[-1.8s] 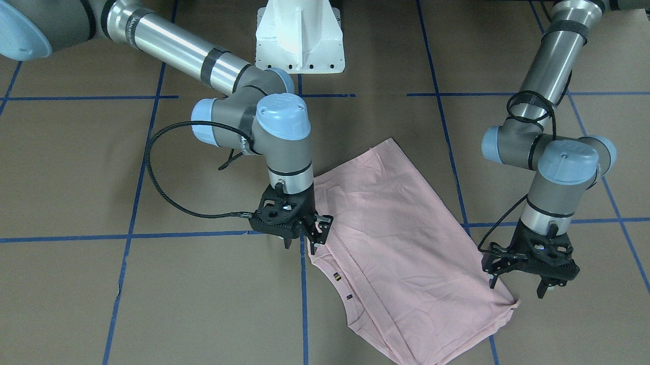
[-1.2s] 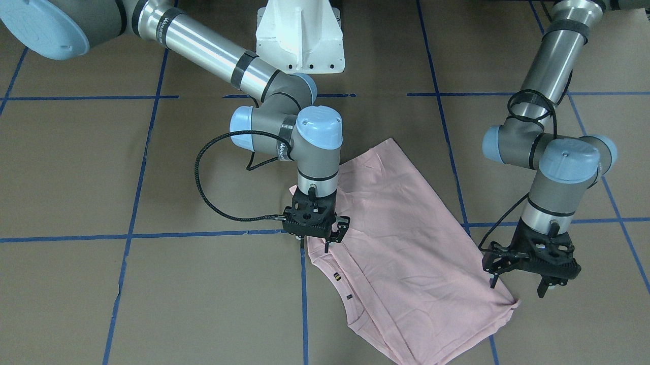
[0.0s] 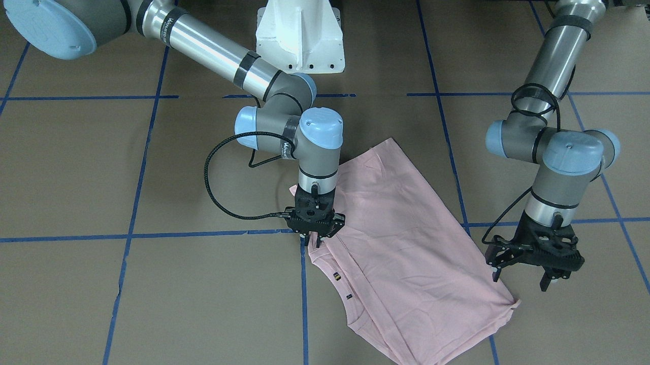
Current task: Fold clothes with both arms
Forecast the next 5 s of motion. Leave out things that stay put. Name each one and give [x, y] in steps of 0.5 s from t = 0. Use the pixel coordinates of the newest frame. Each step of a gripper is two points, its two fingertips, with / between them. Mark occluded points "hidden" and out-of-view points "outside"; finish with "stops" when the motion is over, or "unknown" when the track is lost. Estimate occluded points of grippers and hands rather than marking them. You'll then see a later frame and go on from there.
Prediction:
pink shirt: [400, 254] [372, 240] [344, 226] [316, 212] [311, 208] stops
robot's left gripper: [539, 290]/[495, 281] [539, 290]/[495, 281] [538, 290]/[493, 280] [535, 289]/[491, 280] [531, 287]/[487, 277] [487, 241]/[448, 232] [415, 160]/[384, 153] [382, 109]/[354, 107] [370, 110]/[352, 110] stops
robot's right gripper: [318, 244]/[308, 243] [318, 240]/[317, 240] [280, 212]/[279, 212] [250, 162]/[249, 161] [251, 150]/[243, 150] [241, 125]/[211, 128] [236, 116]/[203, 122] stops

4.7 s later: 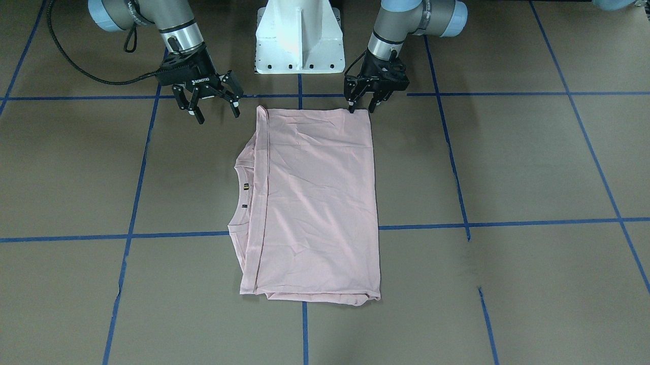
robot's right gripper: [237, 117]/[204, 123] [236, 118]/[204, 124] [237, 117]/[204, 123] [237, 117]/[204, 123] [237, 117]/[204, 123] [237, 117]/[204, 123] [236, 118]/[203, 124] [236, 118]/[204, 124] [264, 119]/[233, 116] [277, 120]/[250, 114] [287, 121]/[261, 114]

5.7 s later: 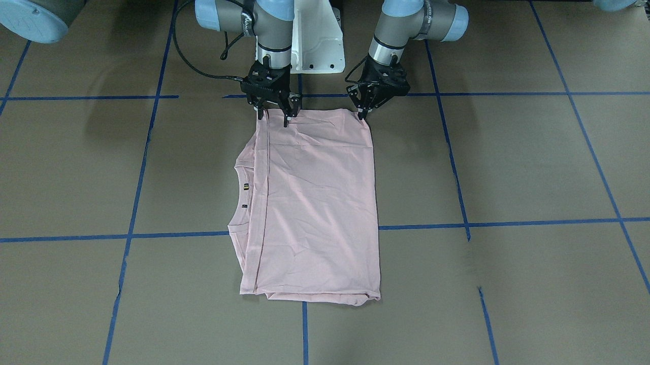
pink shirt: [310, 207] [310, 207] [310, 207] [310, 207] [310, 207] [309, 201] [307, 180] [304, 159] [304, 134] [304, 139] [305, 158]
robot's left gripper: [360, 120]/[360, 120] [360, 120]/[360, 120] [360, 120]/[360, 120] [360, 120]/[360, 120] [360, 120]/[360, 120] [360, 120]/[360, 120] [357, 114]/[357, 114] [354, 73]/[354, 73] [358, 34]/[358, 34] [358, 64]/[358, 64] [364, 99]/[363, 98]
robot's right gripper: [285, 125]/[262, 118] [286, 123]/[263, 116] [285, 124]/[264, 118] [282, 124]/[268, 119] [282, 124]/[269, 120] [276, 123]/[275, 122] [275, 118]/[274, 117] [261, 82]/[260, 82] [249, 51]/[248, 51] [254, 73]/[252, 73] [259, 117]/[258, 117]

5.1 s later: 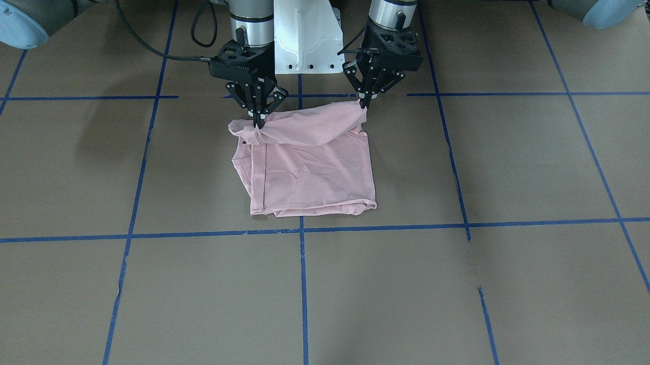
pink shirt: [306, 162] [306, 167] [307, 172] [308, 177] stops
robot's left gripper: [363, 108]/[363, 108] [366, 144]/[365, 144] [367, 174]/[367, 174] [406, 220]/[383, 218] [424, 213]/[385, 207] [454, 183]/[412, 172] [552, 173]/[504, 159] [637, 165]/[590, 160] outside outside outside
robot's right gripper: [260, 126]/[259, 126] [269, 156]/[268, 155] [271, 183]/[270, 183] [274, 221]/[250, 217] [270, 218]/[229, 215] [204, 196]/[159, 199] [79, 165]/[28, 174] outside outside outside outside

